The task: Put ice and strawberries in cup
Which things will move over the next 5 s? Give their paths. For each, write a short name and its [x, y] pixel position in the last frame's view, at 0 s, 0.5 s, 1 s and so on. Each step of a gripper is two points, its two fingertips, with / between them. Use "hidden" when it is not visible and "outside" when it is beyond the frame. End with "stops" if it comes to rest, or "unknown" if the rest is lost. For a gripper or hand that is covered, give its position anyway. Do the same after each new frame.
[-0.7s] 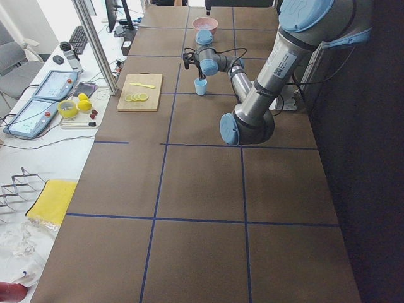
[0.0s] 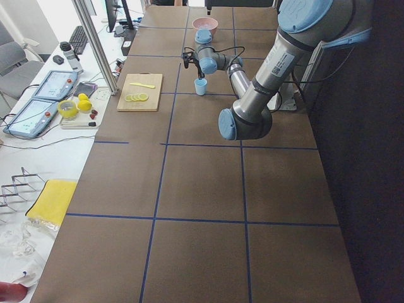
robot's left gripper: [200, 80]/[200, 75] [200, 81]/[199, 74] [201, 82]/[200, 73] [201, 96]/[202, 87] [189, 126]/[195, 117] [173, 173]/[183, 159] [182, 210]/[187, 187] [183, 210]/[186, 188] [185, 212]/[189, 189] [200, 217]/[203, 194] [205, 216]/[209, 193]
robot's right gripper: [207, 18]/[208, 13] [207, 18]/[208, 13] [207, 18]/[208, 13] [208, 15]/[208, 10] [208, 9]/[207, 4] [207, 7]/[206, 3] [210, 9]/[208, 4] [211, 9]/[210, 4] [208, 9]/[207, 4] stops

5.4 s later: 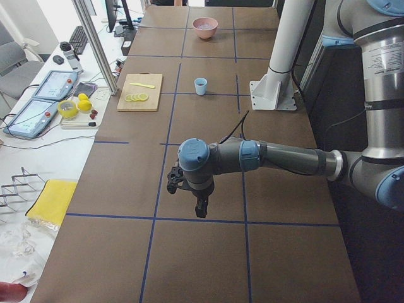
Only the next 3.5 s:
robot's left gripper: [205, 213]/[208, 190] [208, 211]/[212, 188] [217, 211]/[220, 188] stops

